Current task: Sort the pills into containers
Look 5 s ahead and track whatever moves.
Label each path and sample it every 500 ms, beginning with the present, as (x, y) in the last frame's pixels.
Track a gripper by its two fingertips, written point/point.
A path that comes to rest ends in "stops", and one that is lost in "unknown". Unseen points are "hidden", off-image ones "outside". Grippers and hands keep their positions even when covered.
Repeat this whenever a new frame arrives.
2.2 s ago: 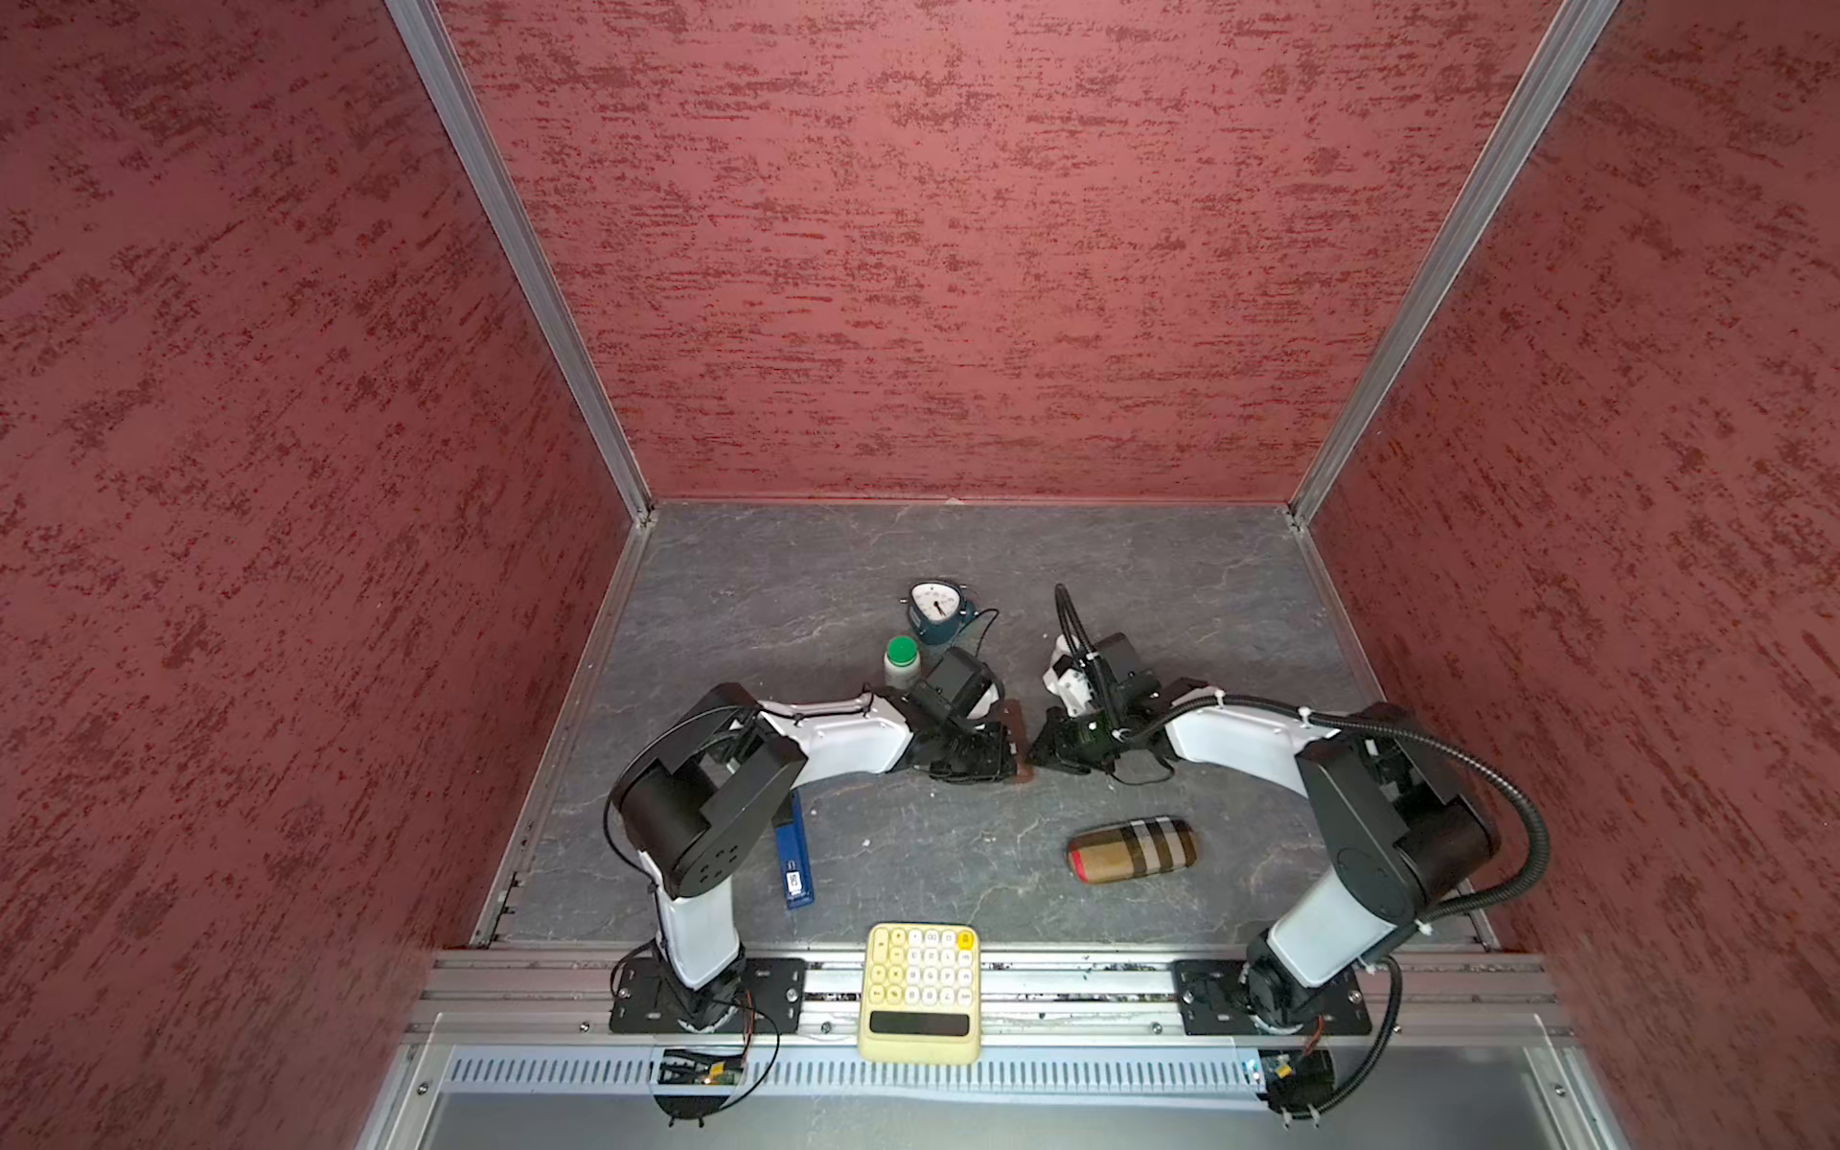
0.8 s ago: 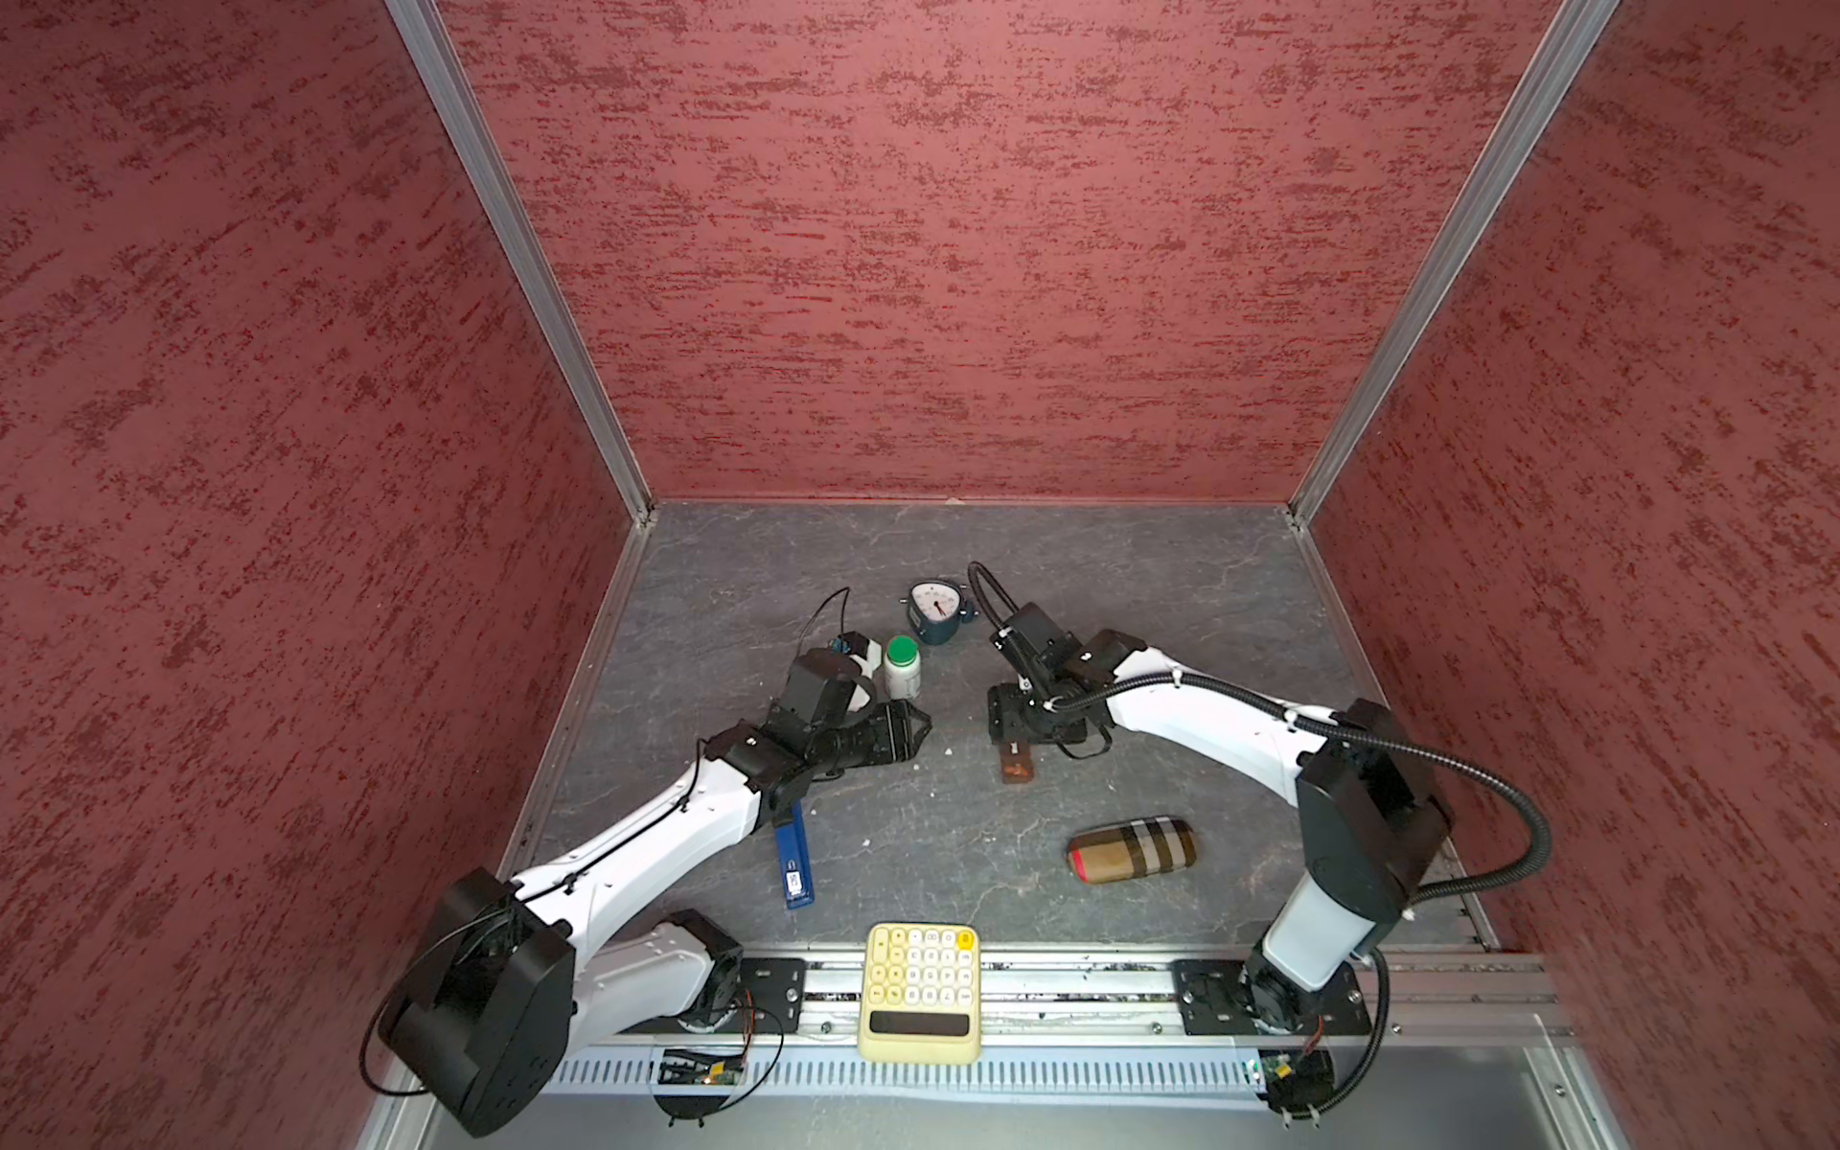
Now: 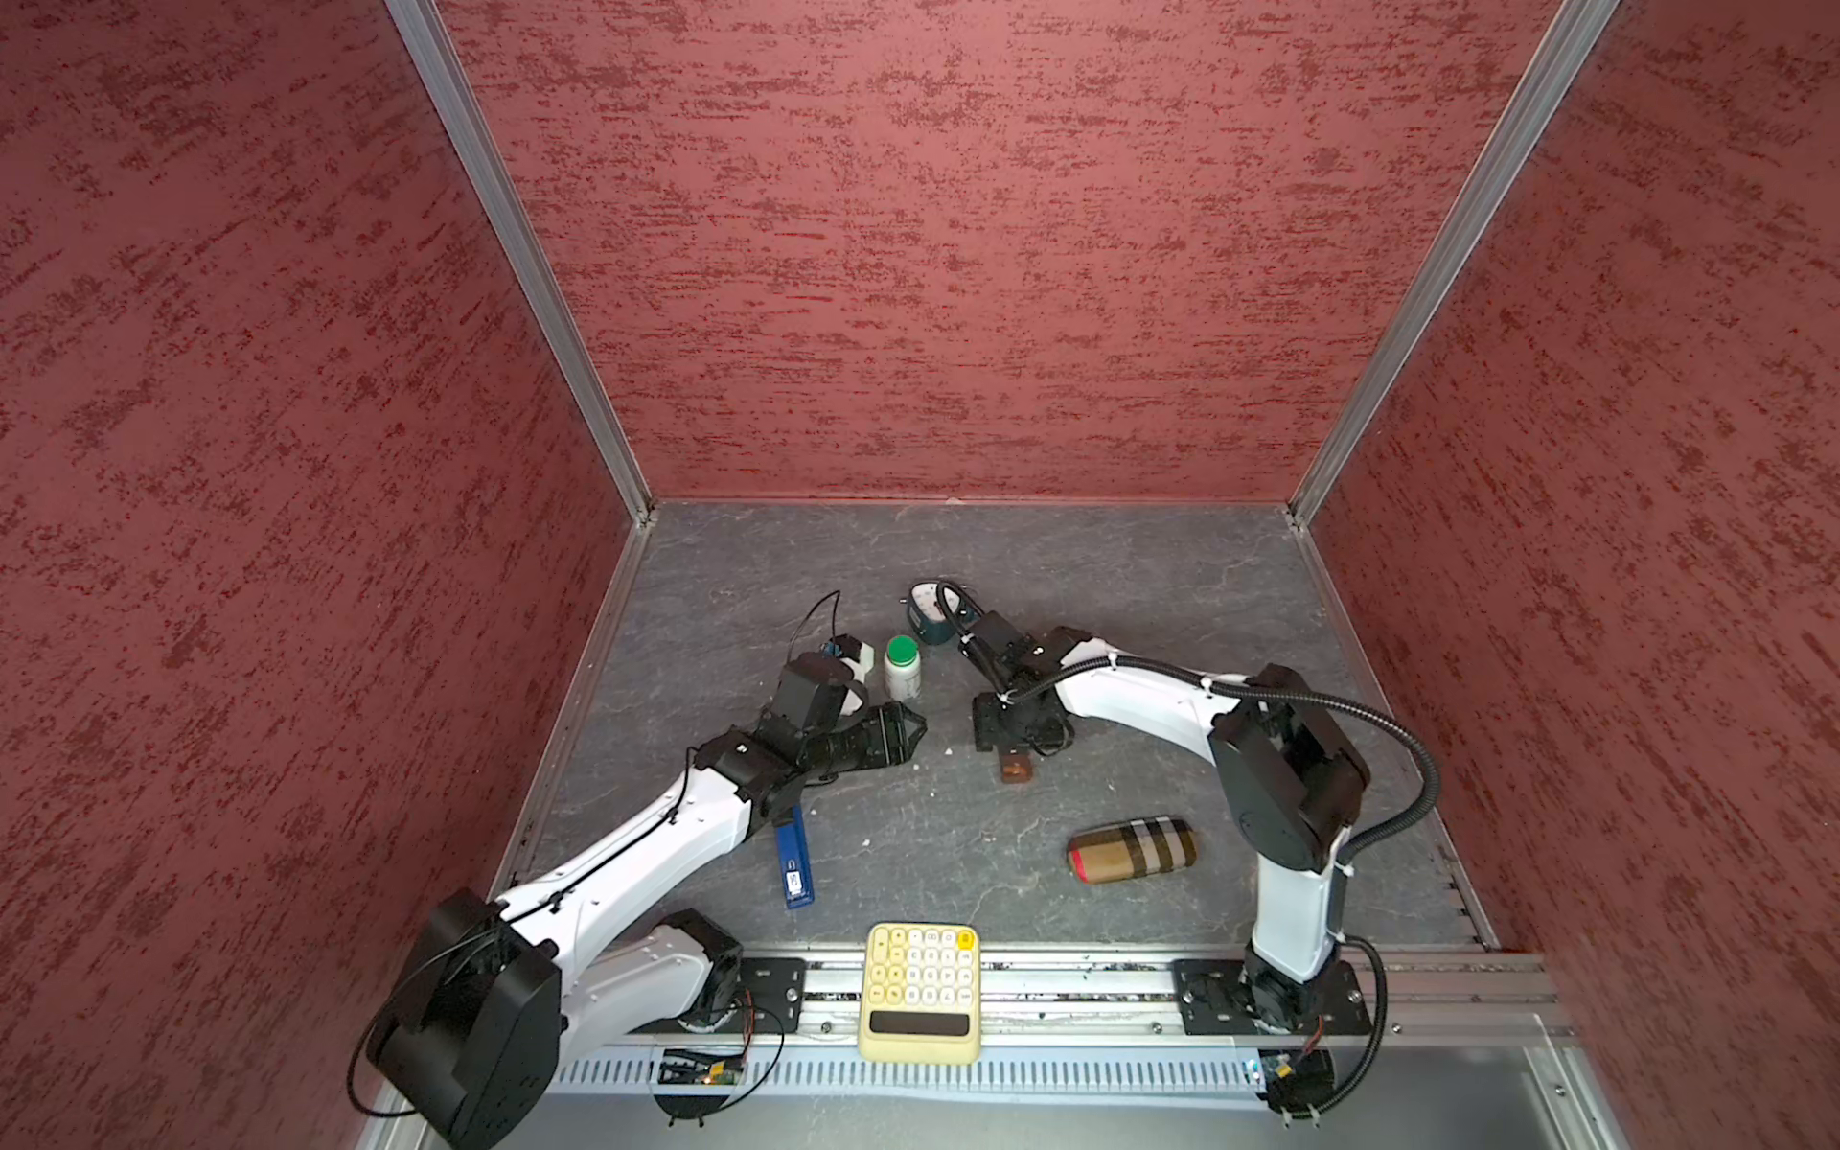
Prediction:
robot's left gripper: (884, 730)/(923, 725) (881, 732)/(920, 726) (898, 731)/(936, 724) (963, 710)/(993, 701) (992, 717)/(1020, 709) (1010, 711)/(1029, 706) (1015, 719)/(1031, 713) stops

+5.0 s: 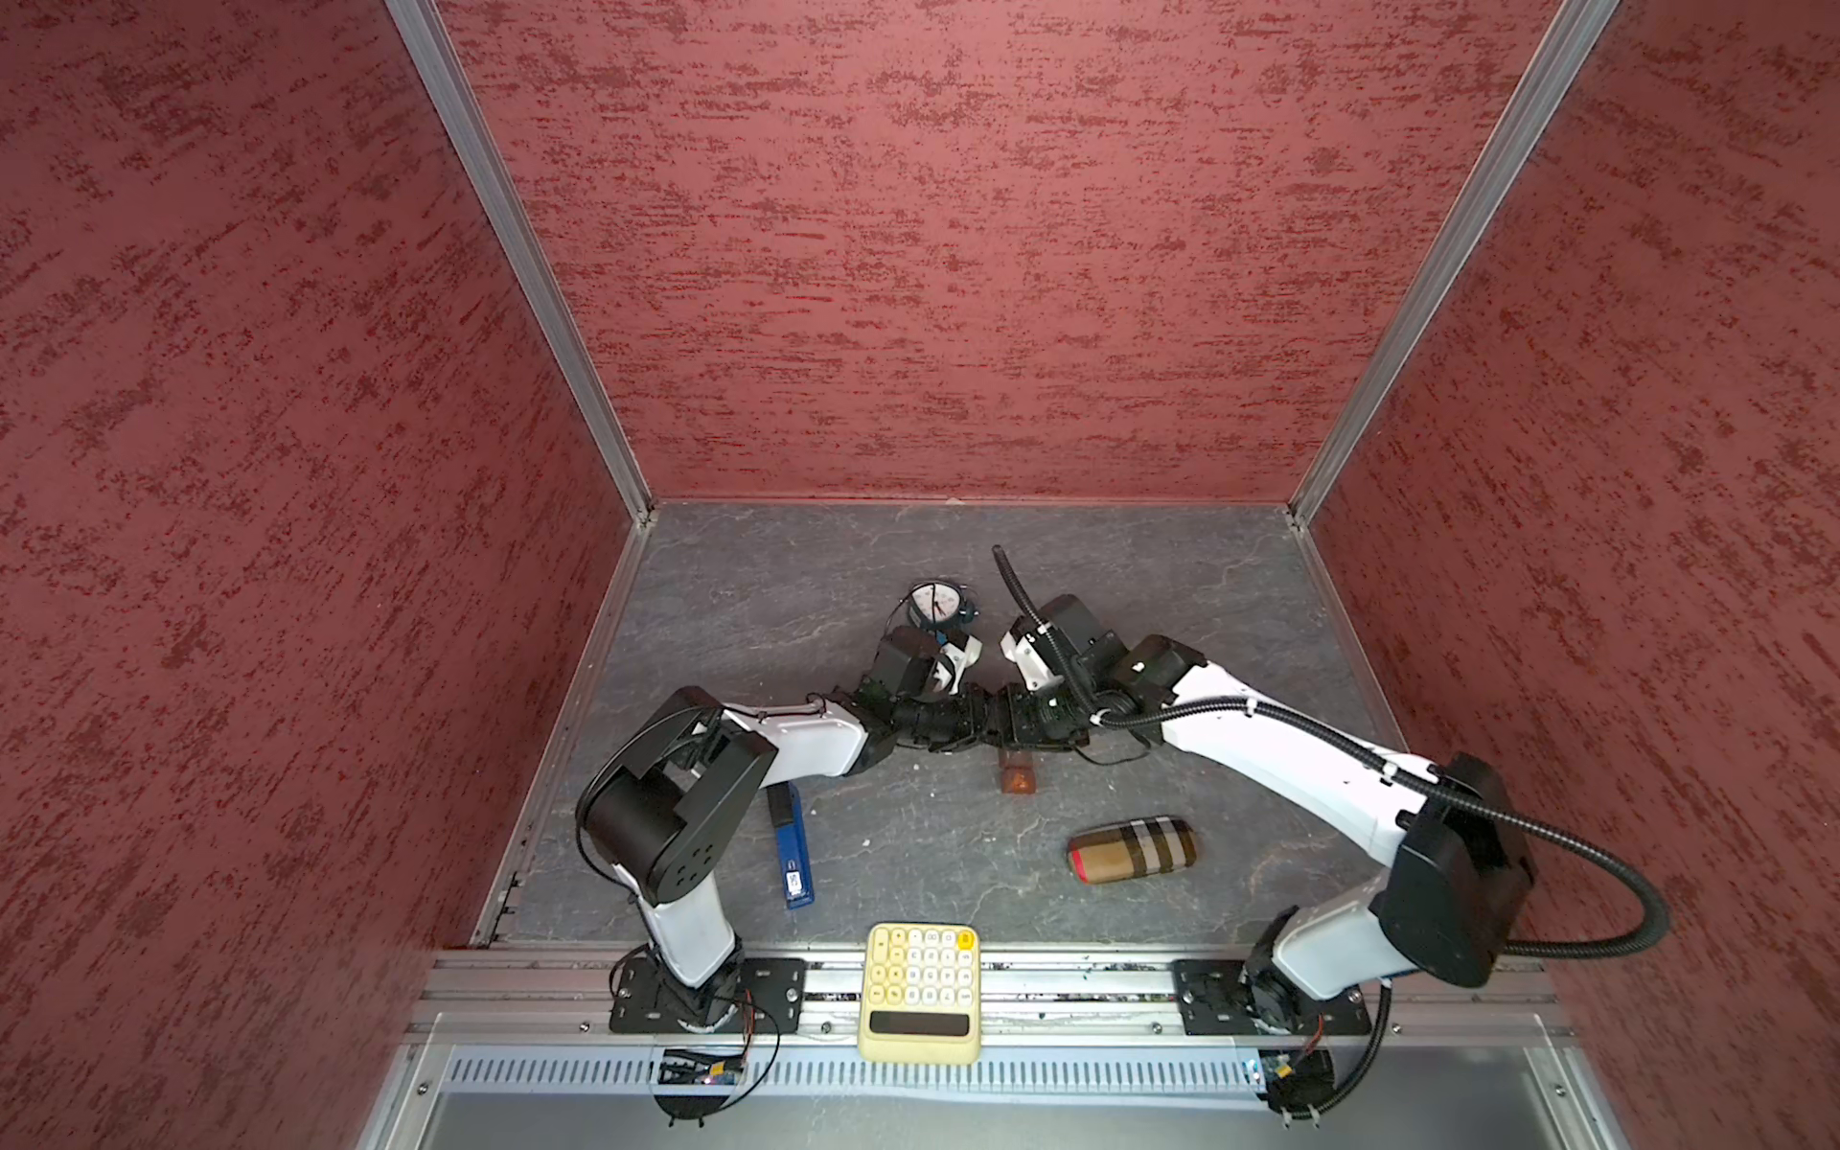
robot's left gripper: (1012, 726)/(1021, 722) (1009, 732)/(1019, 728) (1016, 735)/(1027, 731) (1006, 735)/(1027, 728) (1004, 735)/(1029, 726) (986, 736)/(1018, 727) (984, 747)/(1015, 743) (973, 741)/(998, 738) (961, 755)/(980, 753) (957, 749)/(984, 746) (958, 724)/(994, 723)
robot's right gripper: (978, 738)/(1008, 739) (982, 736)/(1022, 737) (1010, 709)/(1055, 714) (1014, 713)/(1058, 718) (1014, 714)/(1059, 719) (1021, 729)/(1058, 734) (1026, 730)/(1062, 735) (1028, 732)/(1064, 737) (1029, 735)/(1064, 740) (1033, 724)/(1070, 731) (1052, 639)/(1106, 649)

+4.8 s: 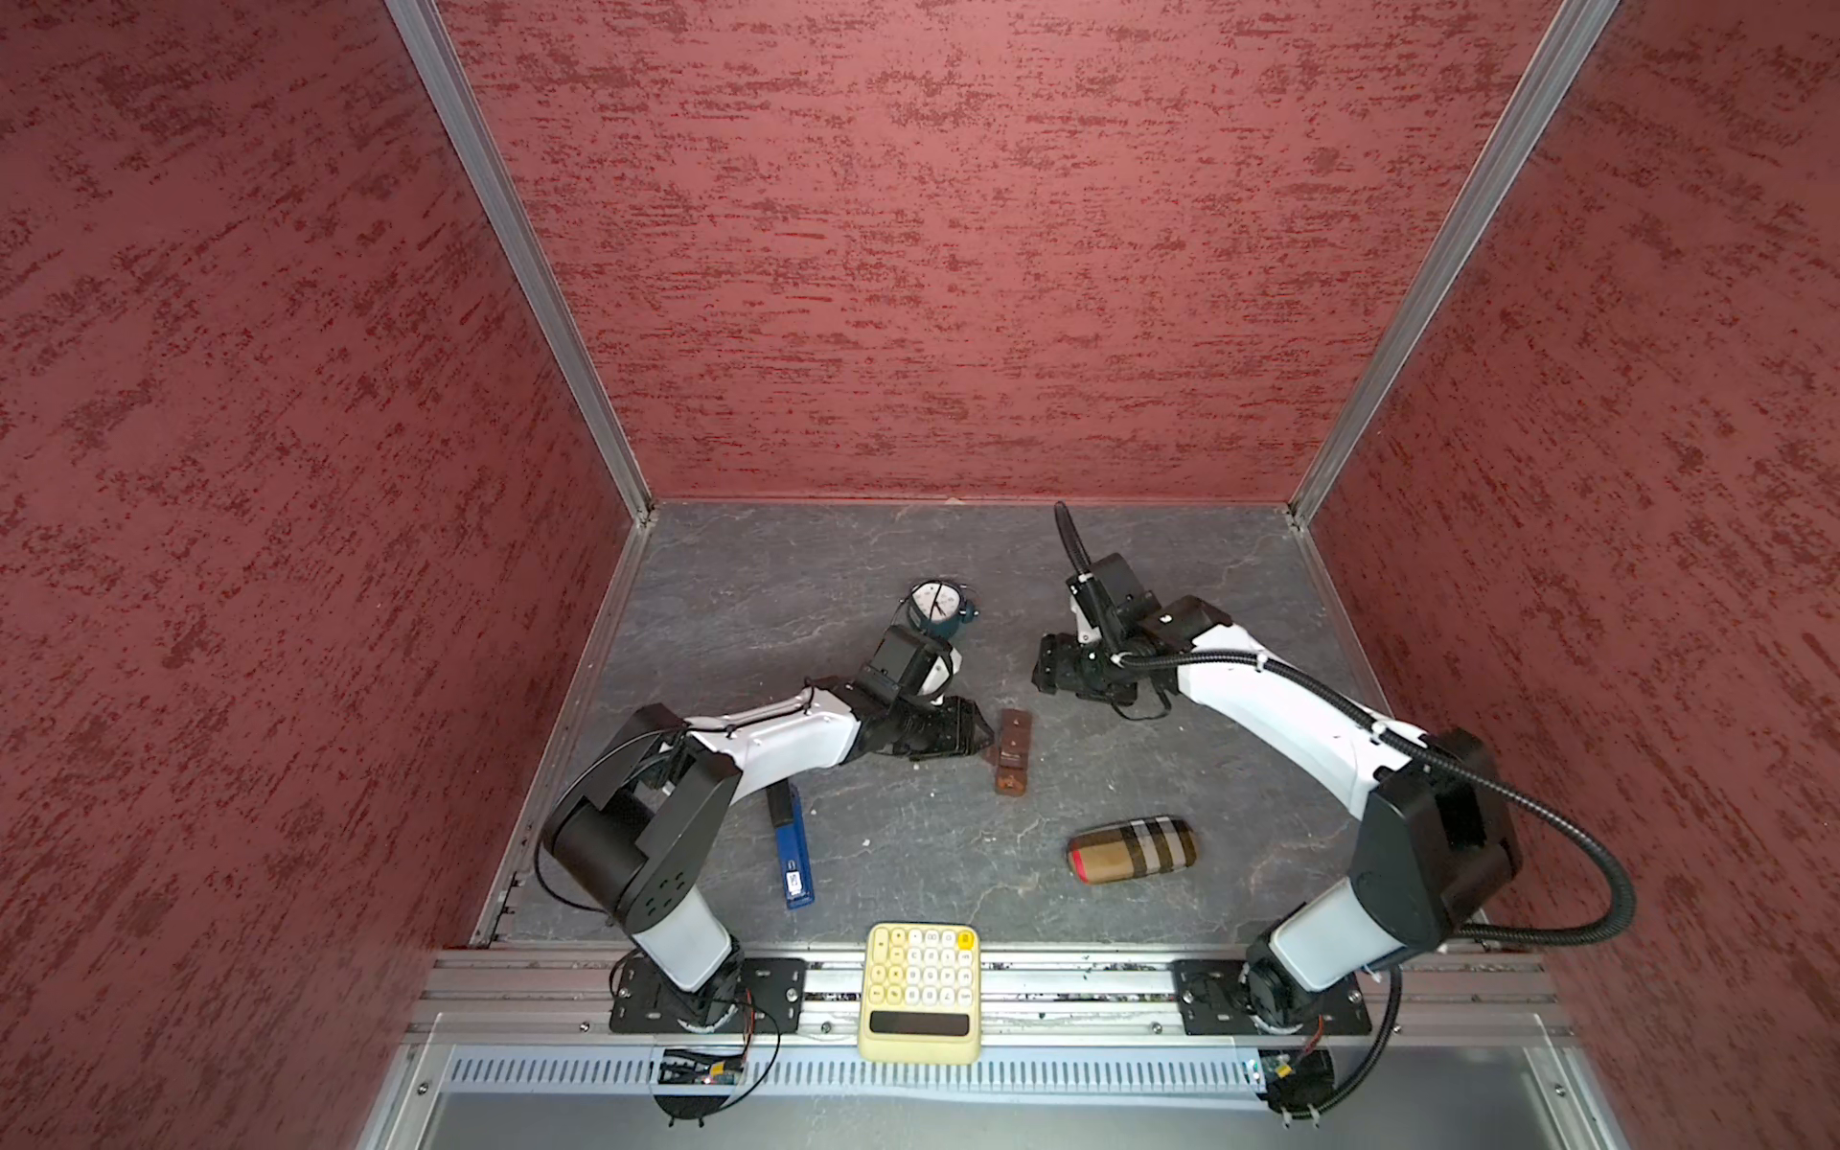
small white pill bottle: hidden (1064, 661) (1064, 661) (1064, 661) (1067, 638) (1059, 670) (1055, 689) (1057, 696) (1060, 700) (1056, 693) (1051, 686)
white bottle cap: hidden (1064, 647) (1064, 647) hidden hidden hidden (1073, 677) (1077, 684) (1080, 689) (1072, 683) (1067, 678)
robot's left gripper: (960, 741)/(992, 738) (948, 721)/(984, 719) (937, 721)/(974, 720) (937, 721)/(974, 720) (947, 700)/(983, 709) (1007, 682)/(1036, 728) (1037, 681)/(1057, 724) (1046, 687)/(1062, 720) (1052, 690)/(1064, 716) (1048, 686)/(1061, 711) (1031, 678)/(1047, 701)
robot's right gripper: (1038, 675)/(1086, 684) (1054, 636)/(1102, 644) (1058, 638)/(1087, 642) (1062, 643)/(1083, 646) (1069, 622)/(1090, 626) (1064, 658)/(1084, 663) (1062, 671)/(1081, 676) (1064, 680)/(1082, 685) (1065, 683)/(1084, 688) (1056, 678)/(1094, 690) (1056, 656)/(1091, 672)

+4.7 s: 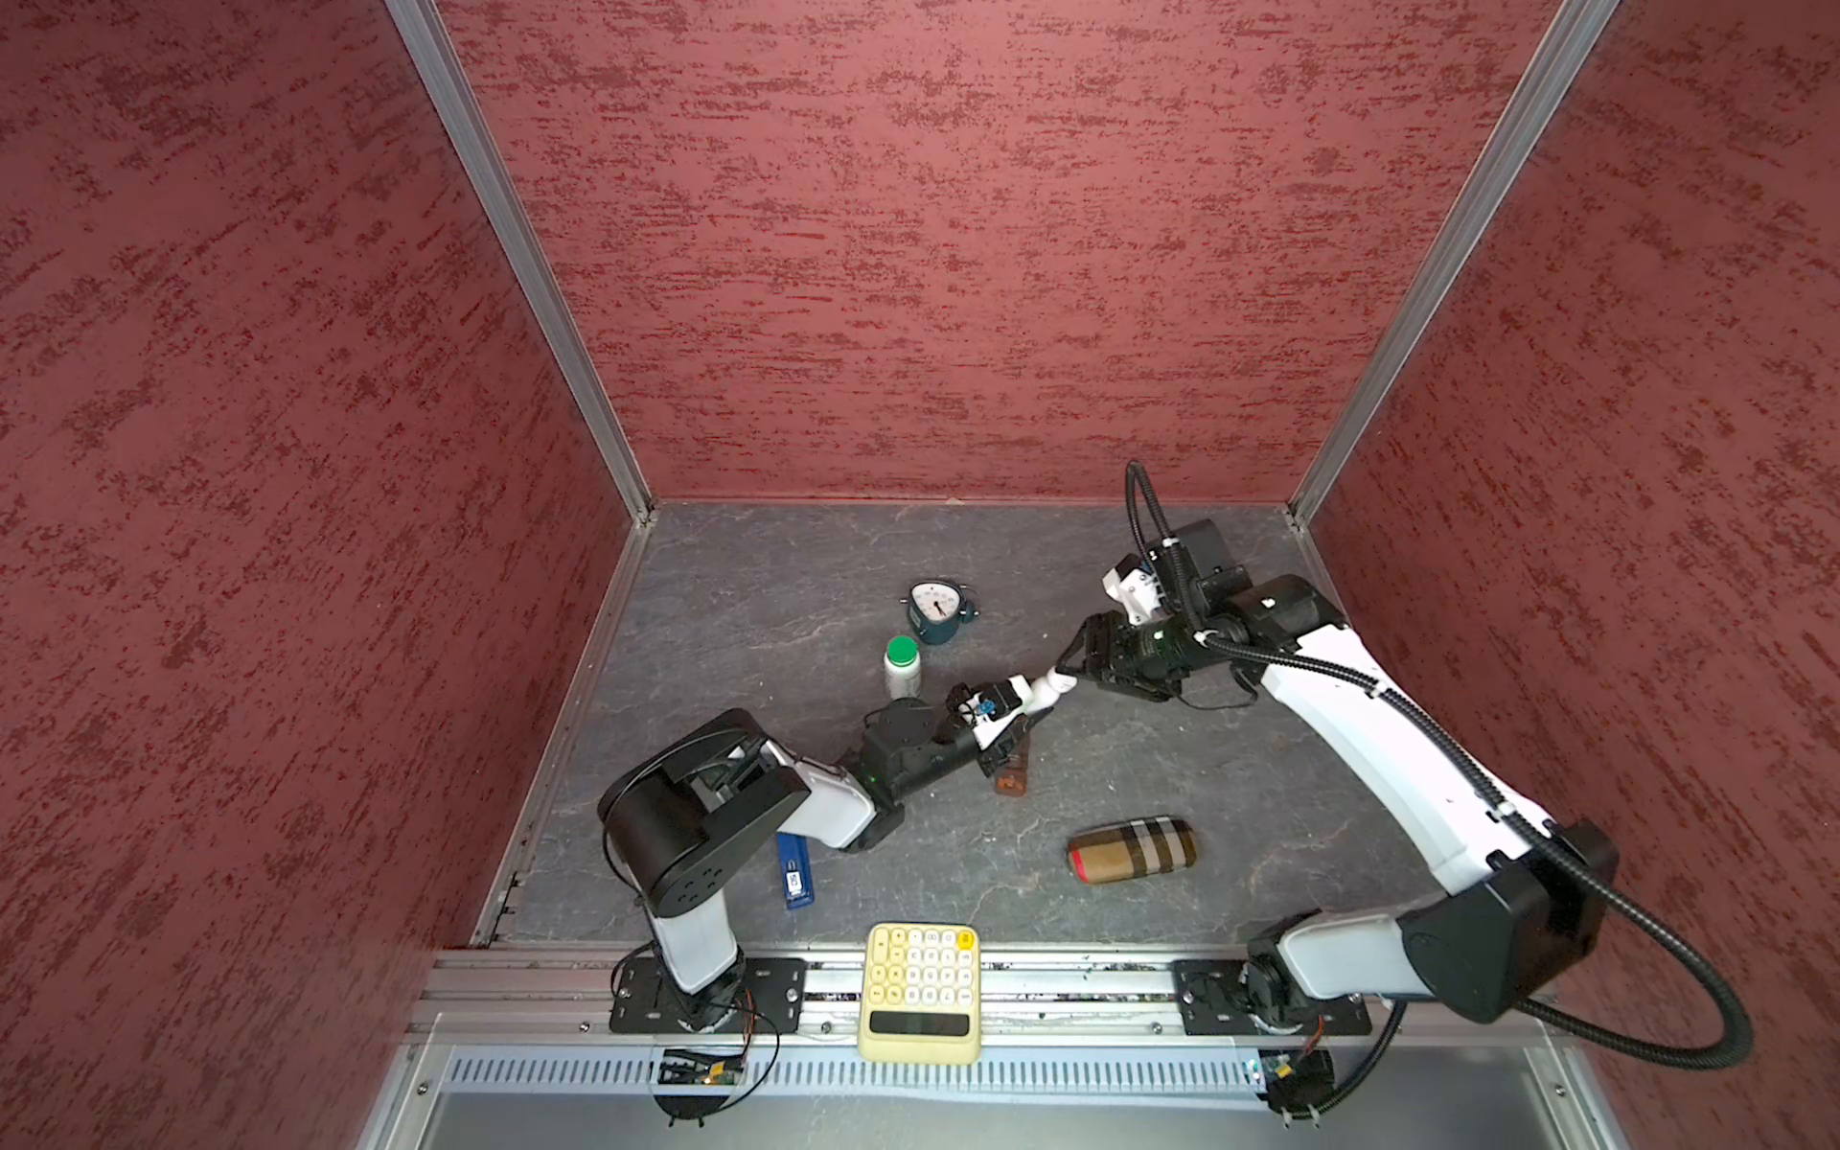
robot's right gripper: (1060, 667)/(1098, 681) (1050, 659)/(1085, 674) (1046, 670)/(1070, 680) (1046, 680)/(1066, 685) (1045, 709)/(1070, 704) (1035, 701)/(1087, 692) (1037, 654)/(1084, 662) (1033, 647)/(1071, 663) (1033, 655)/(1061, 669) (1036, 653)/(1055, 663) (1038, 668)/(1057, 669)

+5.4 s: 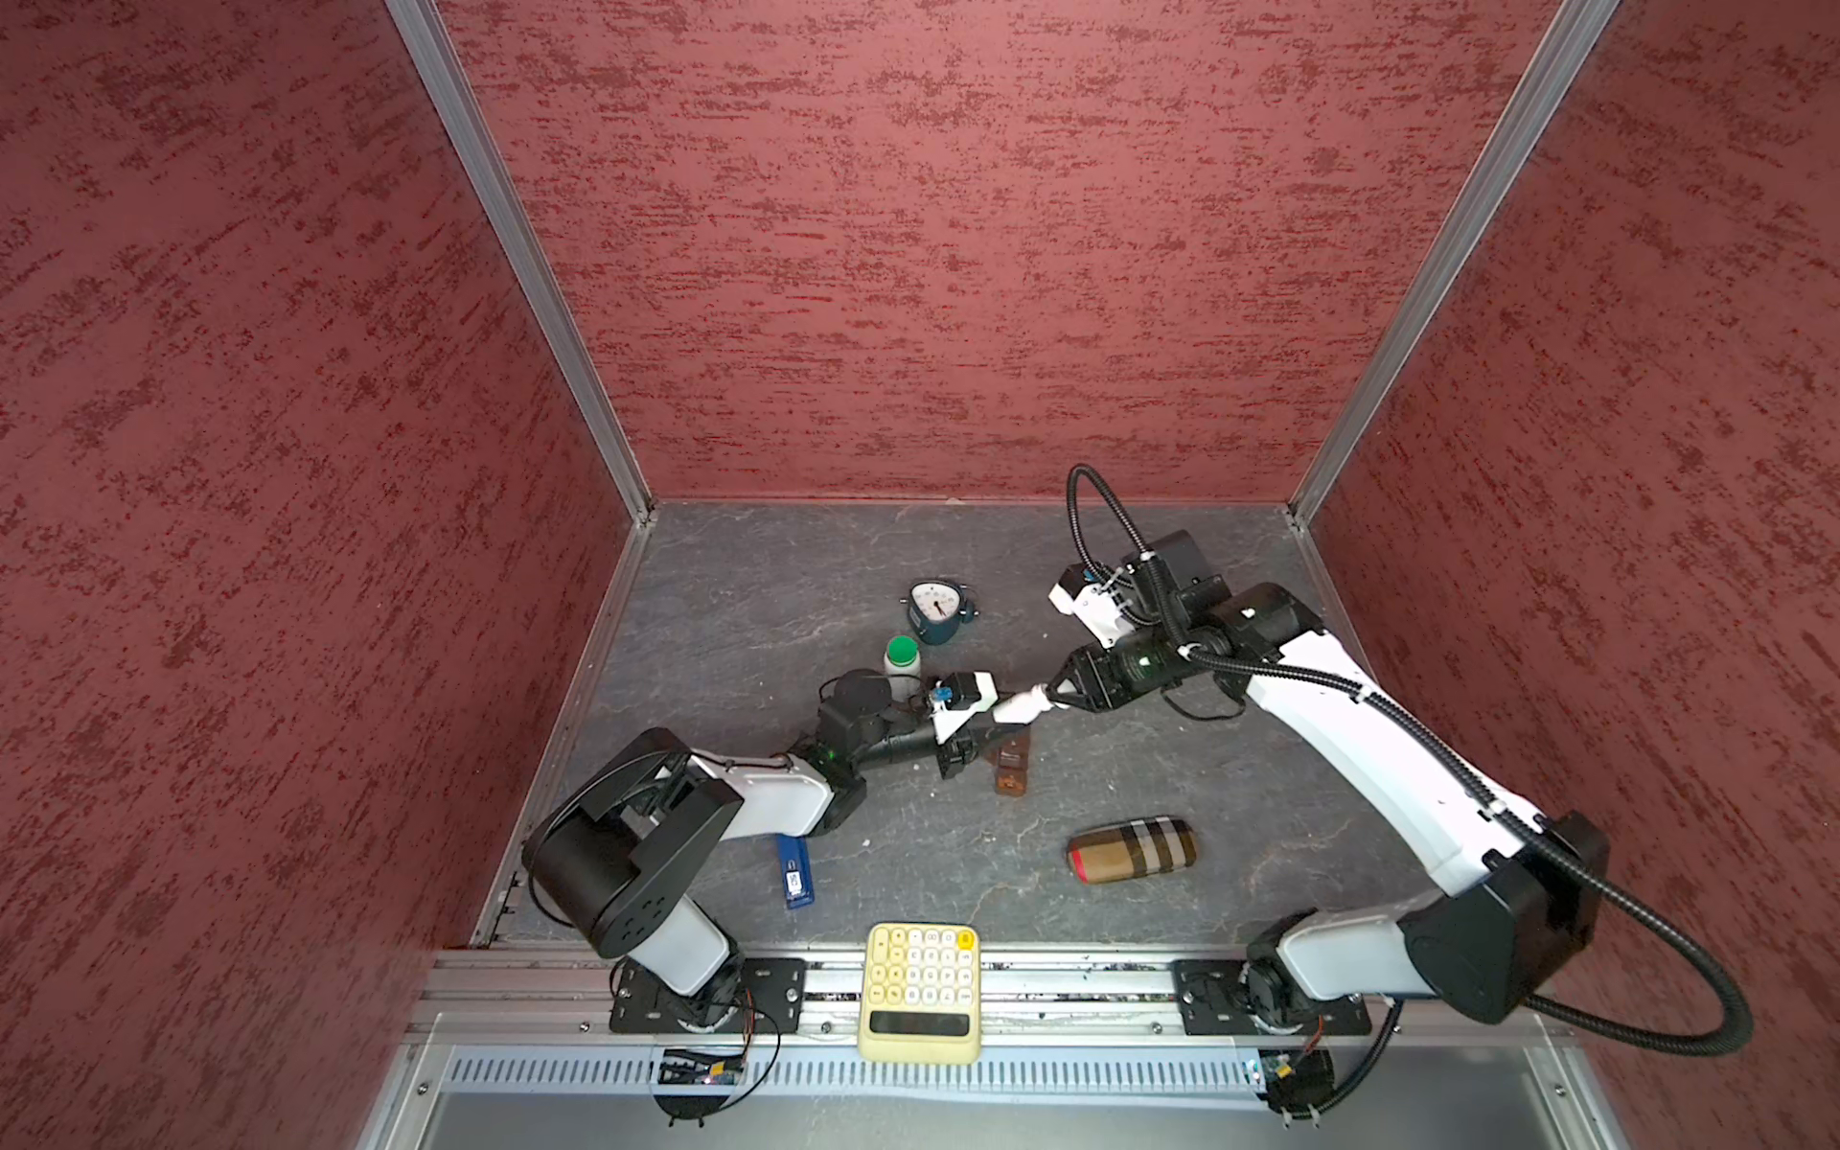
small white pill bottle: (1024, 707) (1012, 716) (992, 716) (985, 718) (992, 727) (993, 731) (978, 725) (990, 729) (992, 737) stops
white bottle cap: (1049, 696) hidden hidden hidden hidden (1110, 719) (1110, 719) hidden hidden hidden hidden
robot's left gripper: (1015, 698)/(1023, 724) (1000, 709)/(1009, 734) (974, 709)/(985, 735) (965, 712)/(978, 738) (960, 716)/(973, 741) (974, 729)/(986, 755) (965, 724)/(975, 748) (979, 721)/(986, 746) (973, 738)/(978, 762) stops
robot's right gripper: (1052, 693)/(1068, 686) (1079, 671)/(1098, 666) (1100, 710)/(1120, 709) (1102, 715)/(1122, 715) (1091, 715)/(1134, 713) (1087, 655)/(1132, 659) (1087, 695)/(1130, 700) (1086, 700)/(1129, 705) (1085, 701)/(1128, 705) (1070, 721)/(1099, 723) (1059, 761)/(1083, 764)

